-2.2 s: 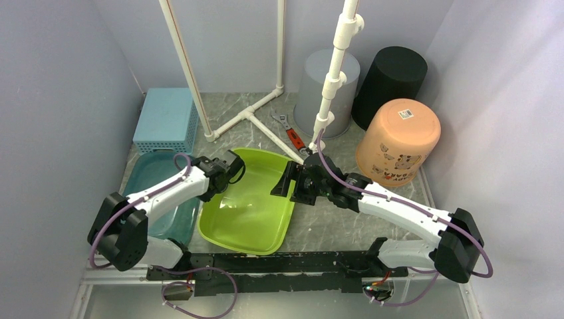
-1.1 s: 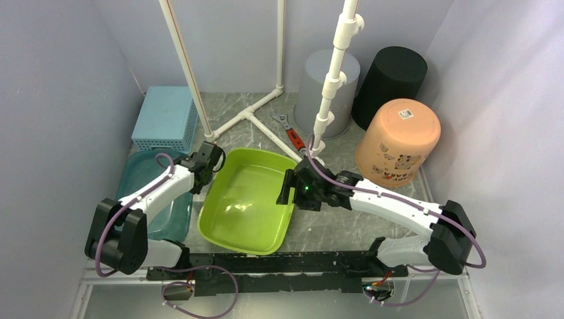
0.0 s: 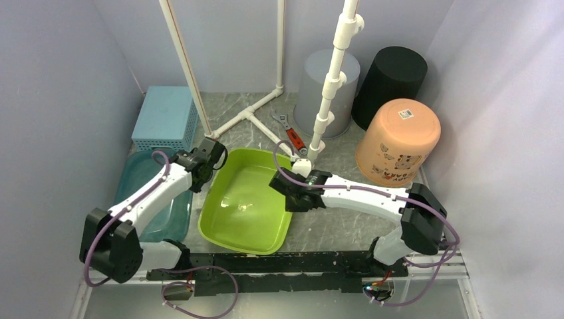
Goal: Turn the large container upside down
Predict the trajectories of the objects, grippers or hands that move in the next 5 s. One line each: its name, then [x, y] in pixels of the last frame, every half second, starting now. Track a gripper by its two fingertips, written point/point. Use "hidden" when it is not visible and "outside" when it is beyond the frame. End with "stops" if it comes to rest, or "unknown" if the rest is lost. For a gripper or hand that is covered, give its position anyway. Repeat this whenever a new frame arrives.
large green plastic tub: [248, 201] [248, 201] [252, 204] [254, 206] [253, 206] [256, 203] stops
robot's left gripper: [180, 181]/[188, 186] [201, 164]/[214, 168] [206, 186]/[222, 183] [208, 201]/[222, 196] [209, 212]/[215, 209] [214, 212]/[215, 211] [220, 210]/[220, 209] stops
robot's right gripper: [291, 206]/[296, 206] [293, 205]/[295, 205] [296, 203]/[298, 202] [295, 198]/[298, 197] [293, 198]/[295, 196] [286, 194]/[297, 194] [293, 190]/[302, 194] [295, 187]/[299, 190] [293, 185]/[296, 187] [290, 183]/[292, 184] [290, 182]/[292, 183]

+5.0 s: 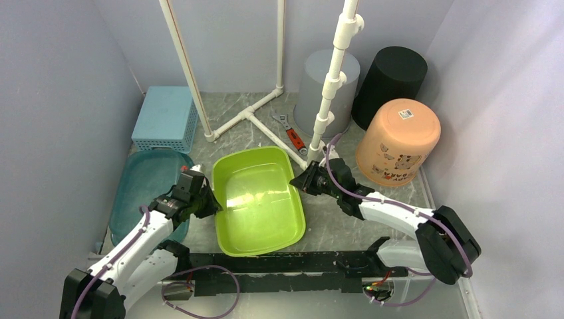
large green plastic tub: [258, 201] [251, 198] [255, 193] [269, 200] [270, 197] [264, 195] [259, 195] [268, 204] [270, 204] [260, 211] [258, 211]
robot's left gripper: [221, 210]/[222, 209] [212, 207]/[231, 201] [202, 192]/[226, 187] [195, 189]/[220, 184] [179, 177]/[205, 169] [169, 174]/[194, 162] [162, 172]/[188, 160] stops
robot's right gripper: [290, 182]/[292, 183] [287, 178]/[289, 178] [289, 173]/[292, 172] [289, 164]/[292, 163] [270, 164]/[272, 163] [252, 176]/[254, 174] [240, 199]/[241, 196] [243, 221]/[244, 219] [251, 229]/[251, 227] [240, 252]/[240, 251] [244, 252]/[243, 243]

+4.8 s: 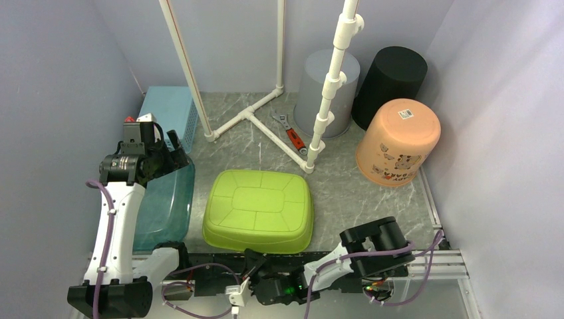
robot's left gripper: [160, 172]/[186, 161] [166, 176]/[192, 165] [190, 184]/[211, 174] [194, 185]/[215, 175] [194, 184]/[214, 174] [192, 185]/[213, 175] [189, 187]/[210, 177] [197, 191]/[216, 179] [200, 192]/[219, 180] [203, 195]/[221, 182] [205, 193]/[222, 180]
robot's right gripper: [245, 252]/[244, 251] [241, 242]/[248, 229] [272, 199]/[303, 190] [283, 168]/[306, 157] [262, 160]/[296, 145] [239, 195]/[269, 177] [233, 205]/[262, 187] [286, 154]/[308, 145] [275, 157]/[289, 145] [284, 165]/[302, 155] [263, 168]/[292, 159]

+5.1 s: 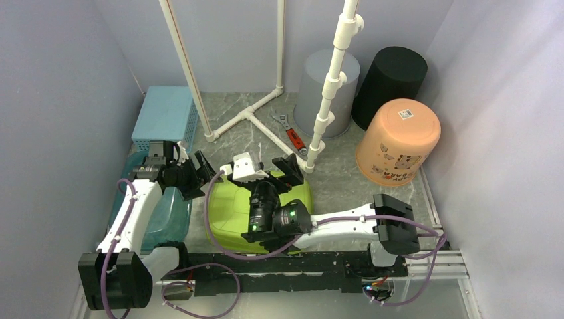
robot's left gripper: [205, 193]/[222, 180] [205, 191]/[222, 178] [205, 191]/[222, 178] [205, 191]/[223, 178] [206, 191]/[223, 178] [207, 190]/[224, 178] [209, 195]/[226, 182] [211, 199]/[227, 186] [217, 185]/[235, 180] [251, 207]/[272, 214] [277, 213]/[298, 226]
robot's right gripper: [261, 162]/[291, 152] [232, 191]/[257, 173] [278, 147]/[315, 143] [279, 145]/[314, 144] [264, 174]/[282, 161] [253, 189]/[270, 173] [286, 165]/[315, 161] [295, 183]/[320, 179] [302, 171]/[331, 170] [324, 165]/[357, 167] [341, 163]/[373, 167]

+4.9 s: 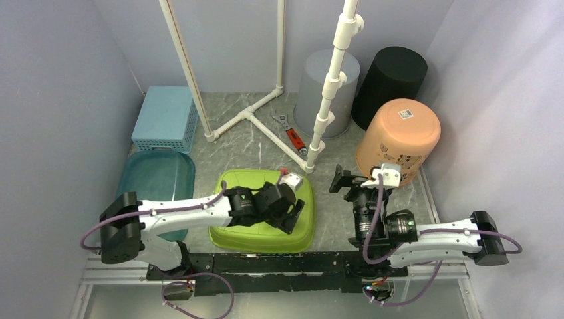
large green plastic tub: [262, 211] [262, 211] [254, 205] [250, 204] stops
robot's left gripper: [273, 211]/[294, 223] [289, 209]/[310, 224] [280, 203]/[300, 217] [276, 196]/[298, 211] [257, 188]/[282, 198] [241, 186]/[267, 193] [214, 186]/[241, 186] [196, 179]/[222, 174] [198, 173]/[223, 169] [194, 173]/[219, 168] [192, 160]/[218, 155]
robot's right gripper: [339, 164]/[371, 167] [347, 160]/[376, 168] [343, 162]/[373, 168] [323, 161]/[358, 162] [313, 178]/[348, 169] [279, 204]/[316, 185] [235, 230]/[271, 206] [266, 142]/[295, 129] [273, 142]/[297, 129] [256, 150]/[285, 141] [300, 117]/[333, 115]

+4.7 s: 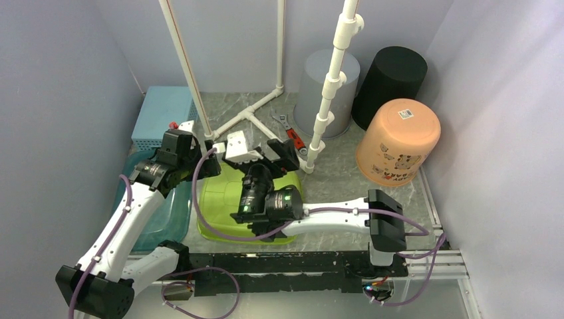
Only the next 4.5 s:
robot's left gripper: [195, 173]/[220, 168] [187, 153]/[213, 148] [172, 148]/[198, 142] [165, 147]/[192, 139] [178, 167]/[202, 159] [190, 188]/[212, 178] [202, 195]/[220, 184] [197, 182]/[217, 171] [171, 153]/[195, 142] [166, 155]/[192, 144]
robot's right gripper: [260, 145]/[290, 137] [328, 113]/[367, 114] [379, 116]/[418, 126] [365, 116]/[399, 118] [344, 165]/[369, 173] [299, 203]/[318, 210] [287, 187]/[302, 194] [296, 177]/[311, 186] [351, 150]/[374, 163] [358, 151]/[384, 162]

